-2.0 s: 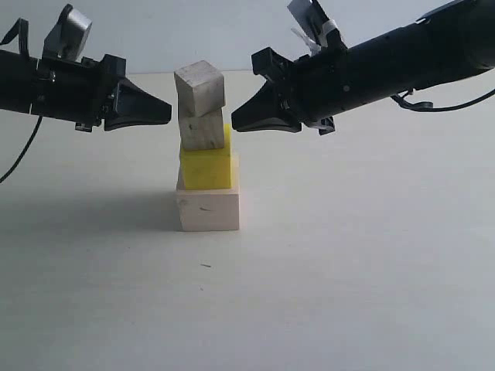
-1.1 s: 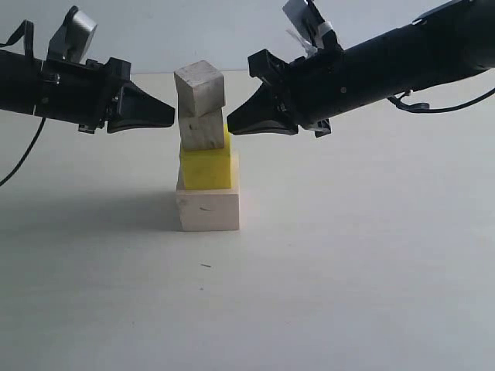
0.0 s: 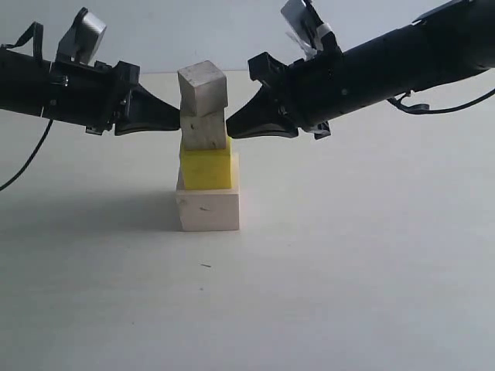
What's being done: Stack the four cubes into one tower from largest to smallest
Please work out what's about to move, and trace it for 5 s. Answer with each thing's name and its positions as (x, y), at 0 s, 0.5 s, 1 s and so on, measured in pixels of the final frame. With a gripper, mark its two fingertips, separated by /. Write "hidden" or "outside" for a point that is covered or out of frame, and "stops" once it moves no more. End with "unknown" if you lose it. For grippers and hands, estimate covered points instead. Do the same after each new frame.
robot's left gripper: (183, 121)/(183, 121) (164, 101)/(164, 101) (164, 93)/(164, 93) (176, 98)/(176, 98) (176, 95)/(176, 95) (176, 90)/(176, 89) (176, 89)/(176, 89) (176, 88)/(176, 87) stops
robot's right gripper: (228, 129)/(228, 129) (232, 120)/(232, 120) (239, 84)/(239, 84) (231, 89)/(231, 89) (229, 90)/(229, 90) (237, 83)/(237, 83) (229, 83)/(229, 83) (223, 86)/(223, 86) (224, 85)/(224, 86) (230, 82)/(230, 82) (227, 88)/(227, 88)

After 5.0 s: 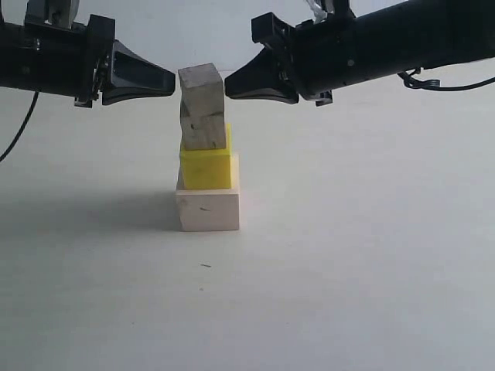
robot's left gripper: (176, 85)/(176, 85) (176, 85)/(176, 85) (185, 93)/(186, 92) (185, 93)/(186, 92) (186, 84)/(186, 84) (186, 83)/(186, 83) (186, 83)/(186, 83) (186, 82)/(186, 82) (186, 84)/(186, 83) (172, 81)/(172, 81) (132, 56)/(132, 56)
robot's right gripper: (227, 88)/(227, 88) (220, 87)/(221, 87) (222, 88)/(222, 88) (224, 88)/(224, 88) (223, 88)/(223, 88) (220, 83)/(220, 83) (222, 81)/(222, 81) (223, 94)/(223, 94) (223, 93)/(223, 93) (229, 85)/(230, 86) (269, 44)/(269, 44)

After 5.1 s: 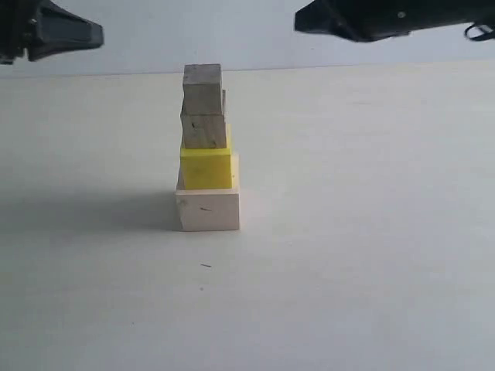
robot's left gripper: (100, 34)/(101, 34) outside outside outside outside outside outside outside outside outside outside
robot's right gripper: (300, 19)/(300, 20) outside stops

